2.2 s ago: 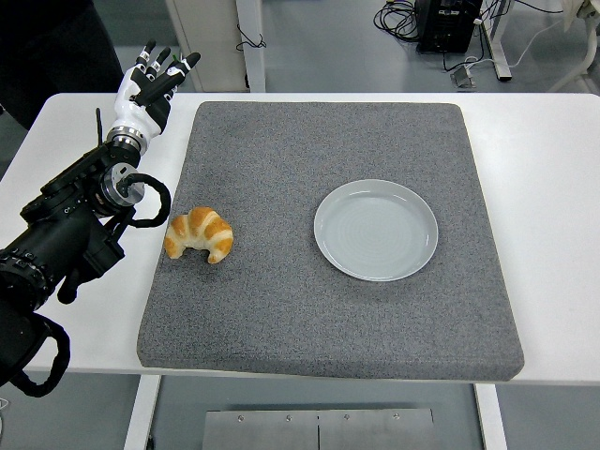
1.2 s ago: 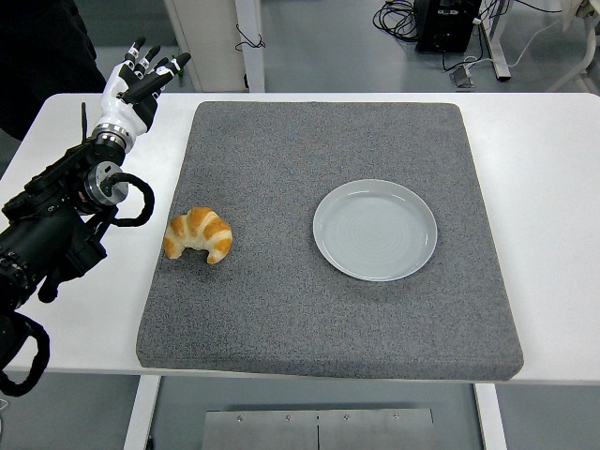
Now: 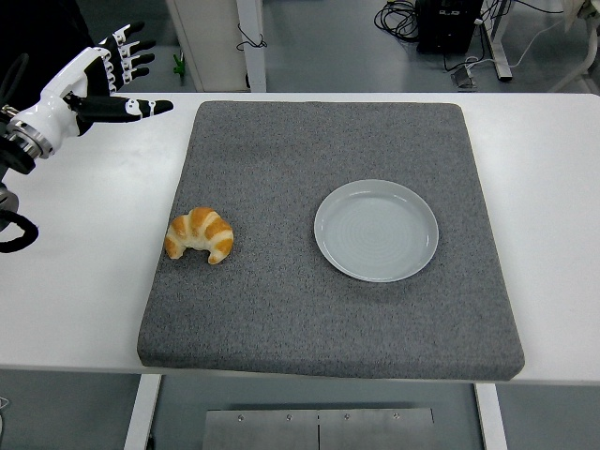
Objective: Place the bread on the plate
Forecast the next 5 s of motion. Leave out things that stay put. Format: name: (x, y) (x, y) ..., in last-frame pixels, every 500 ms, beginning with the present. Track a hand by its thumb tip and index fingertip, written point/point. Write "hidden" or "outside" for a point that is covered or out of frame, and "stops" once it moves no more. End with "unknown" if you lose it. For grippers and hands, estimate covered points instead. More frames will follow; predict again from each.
croissant: (199, 233) (199, 233) (199, 233) (199, 233) (199, 233) (199, 233) (199, 233) (199, 233) (202, 233) (205, 224) (205, 190)
black and white robot hand: (172, 105)/(143, 24) (162, 154)/(150, 60) (162, 198)/(165, 104) (163, 229)/(175, 138) (171, 242)/(186, 155) (190, 246)/(206, 163) (199, 249)/(216, 170) (209, 253)/(228, 178) (212, 251)/(234, 197) (215, 241)/(237, 211) (219, 206)/(236, 177)

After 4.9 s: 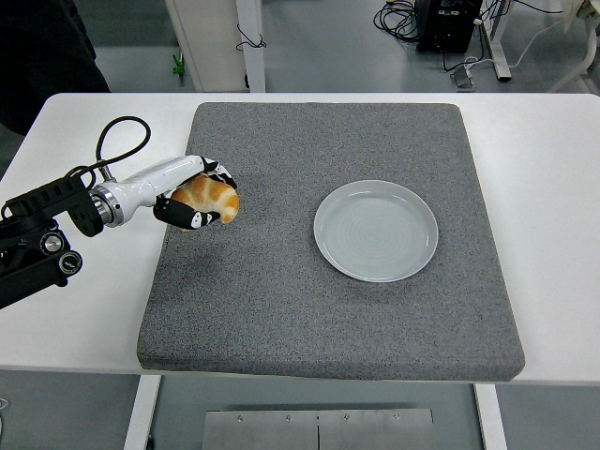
croissant: (205, 200) (203, 155) (233, 109) (304, 106) (369, 157) (372, 208) (377, 224) (370, 222) (366, 221) stops
black and white robot hand: (219, 216)/(236, 187) (219, 171)/(234, 140) (249, 126)/(267, 94) (318, 124)/(338, 93) (379, 175)/(402, 148) (380, 224)/(405, 200) (386, 239)/(410, 216) (379, 237)/(402, 214) (376, 238)/(401, 207) (382, 242)/(414, 188) (392, 243)/(427, 163)

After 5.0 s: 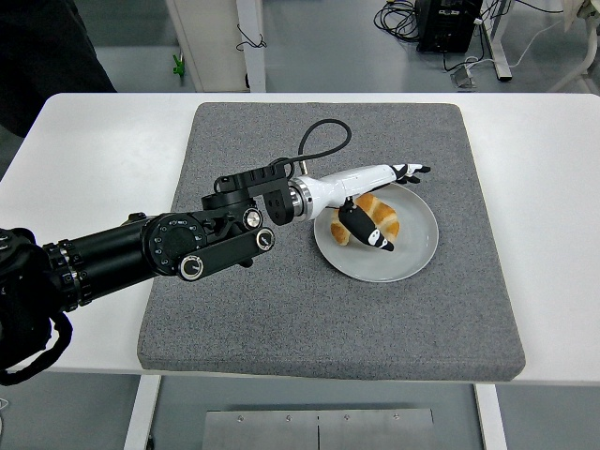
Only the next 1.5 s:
black and white robot hand: (393, 248)/(430, 169) (388, 183)/(392, 97) (341, 121)/(311, 53) (272, 92)/(224, 58)

